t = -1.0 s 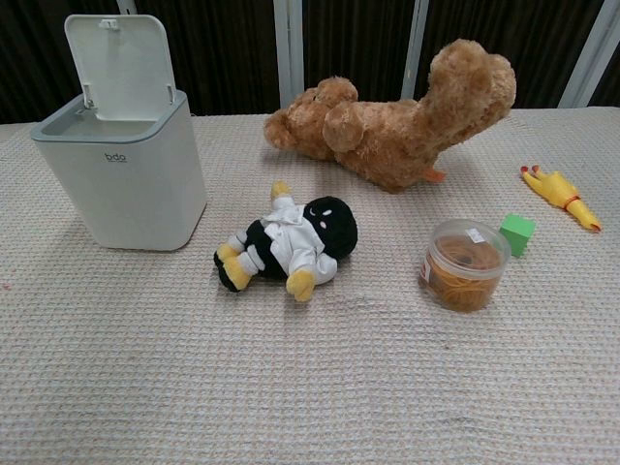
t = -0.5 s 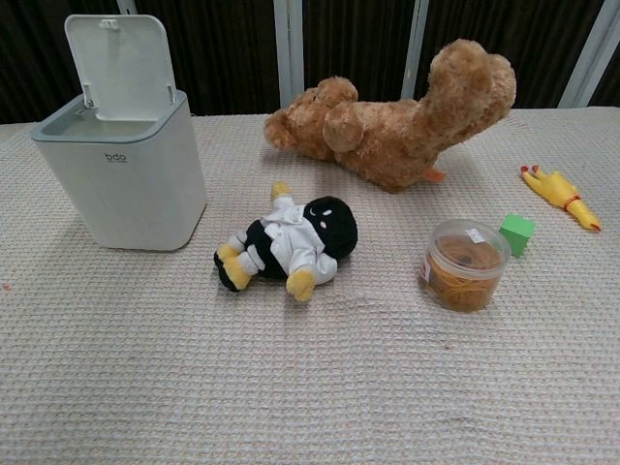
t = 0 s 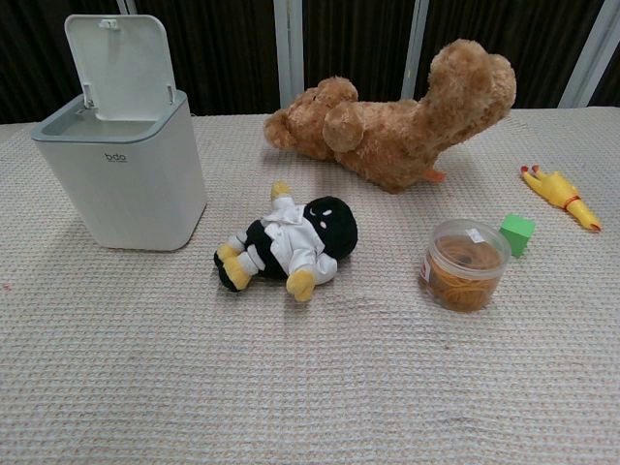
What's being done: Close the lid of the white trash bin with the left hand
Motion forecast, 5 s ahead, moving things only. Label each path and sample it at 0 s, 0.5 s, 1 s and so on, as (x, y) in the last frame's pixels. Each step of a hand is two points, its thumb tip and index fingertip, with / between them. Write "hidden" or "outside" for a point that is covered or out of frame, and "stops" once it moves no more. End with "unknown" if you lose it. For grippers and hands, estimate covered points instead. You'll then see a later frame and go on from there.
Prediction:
white trash bin lid: (121, 68) (121, 68) (121, 68) (121, 68) (119, 68) (109, 71) (103, 94) (108, 110) (110, 115) stops
left robot hand: outside outside outside (72, 8)/(97, 2) (97, 21)/(116, 21) (73, 28)/(101, 35) (53, 66)/(95, 83) (62, 94)/(101, 111) (64, 109)/(103, 124) (61, 111)/(100, 128) (60, 115)/(100, 130)

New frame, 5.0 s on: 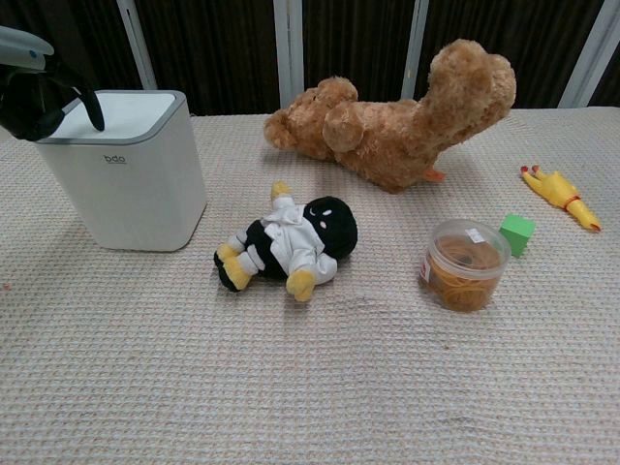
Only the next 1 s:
left robot hand: (60, 115)/(100, 130) (55, 98)/(103, 99) outside

